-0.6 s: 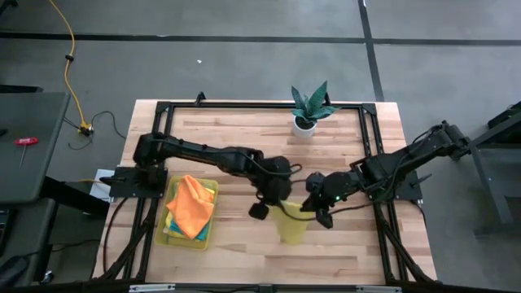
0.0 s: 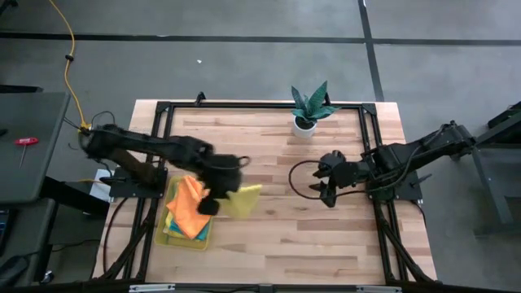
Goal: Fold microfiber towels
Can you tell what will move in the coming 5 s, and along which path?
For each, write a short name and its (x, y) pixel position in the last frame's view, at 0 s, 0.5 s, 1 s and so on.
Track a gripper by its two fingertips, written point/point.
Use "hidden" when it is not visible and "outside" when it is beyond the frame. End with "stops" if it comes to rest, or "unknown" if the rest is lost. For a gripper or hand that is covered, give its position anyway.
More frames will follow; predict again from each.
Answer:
yellow microfiber towel: (239, 201) (222, 205) (205, 209) (188, 213) (186, 208) stops
robot's left gripper: (230, 199)/(230, 199) (163, 230)/(163, 230) (182, 203)/(182, 203) (186, 191)/(186, 197) (182, 166)/(181, 179) (194, 139)/(194, 140) (193, 151)/(193, 151) (203, 164)/(203, 164) stops
robot's right gripper: (310, 187)/(313, 176) (311, 186)/(314, 175) (310, 182)/(314, 172) (310, 181)/(314, 171) (310, 178)/(315, 168) (308, 177)/(313, 168) (314, 170)/(314, 169) (314, 181)/(314, 181) (324, 180)/(324, 180) stops

